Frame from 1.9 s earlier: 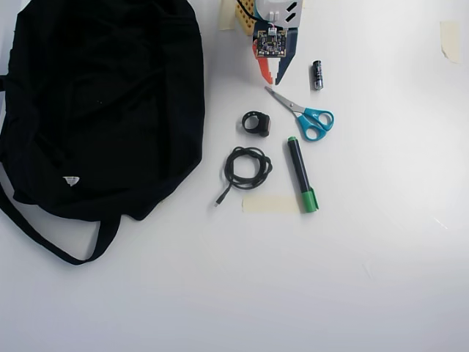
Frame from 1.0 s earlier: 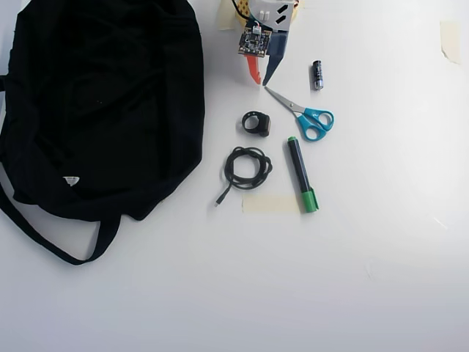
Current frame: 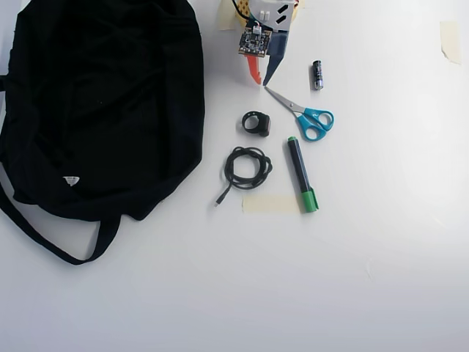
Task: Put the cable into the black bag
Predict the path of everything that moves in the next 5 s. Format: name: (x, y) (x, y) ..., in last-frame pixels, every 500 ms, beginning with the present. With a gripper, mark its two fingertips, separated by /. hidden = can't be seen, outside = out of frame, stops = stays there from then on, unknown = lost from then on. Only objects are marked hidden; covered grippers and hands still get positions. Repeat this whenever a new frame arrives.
gripper: (263, 85)/(263, 85) (265, 92)/(265, 92) (281, 130)/(281, 130) (289, 186)/(289, 186) (282, 207)/(282, 207) (280, 209)/(280, 209) (264, 209)/(264, 209) (276, 171)/(276, 171) (284, 130)/(283, 130) (291, 127)/(291, 127) (278, 129)/(265, 134)

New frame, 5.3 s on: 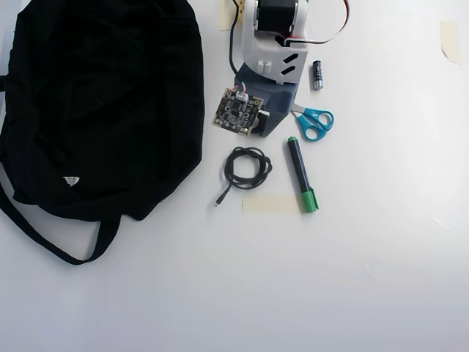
coiled black cable: (246, 170) (246, 170) (246, 170) (246, 170) (246, 170) (259, 180) (262, 181) (261, 176) (261, 170) (244, 153) (205, 113)
gripper: (264, 140)/(243, 145) (256, 152)/(223, 156) (248, 170)/(223, 172) (249, 175)/(226, 178) (251, 173)/(229, 176) (250, 173)/(245, 174) (250, 172)/(248, 172) (249, 170)/(248, 170) (249, 163)/(247, 163) (226, 150)/(224, 151) (183, 104)/(181, 104)

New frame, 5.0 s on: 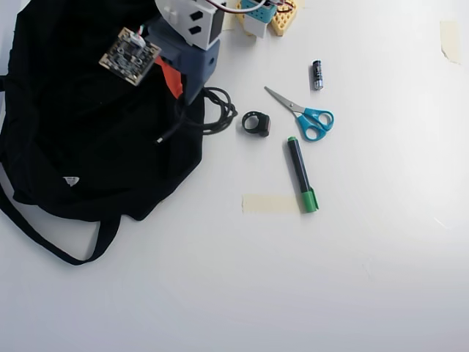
coiled black cable: (205, 113) (157, 92) (108, 71) stops
gripper: (183, 104)/(181, 104) (99, 44)/(98, 43) (100, 59)/(89, 48) (253, 84)/(252, 84) (290, 73)/(290, 73) (282, 77)/(282, 77) (279, 85)/(279, 85) (276, 82)/(275, 82) stops

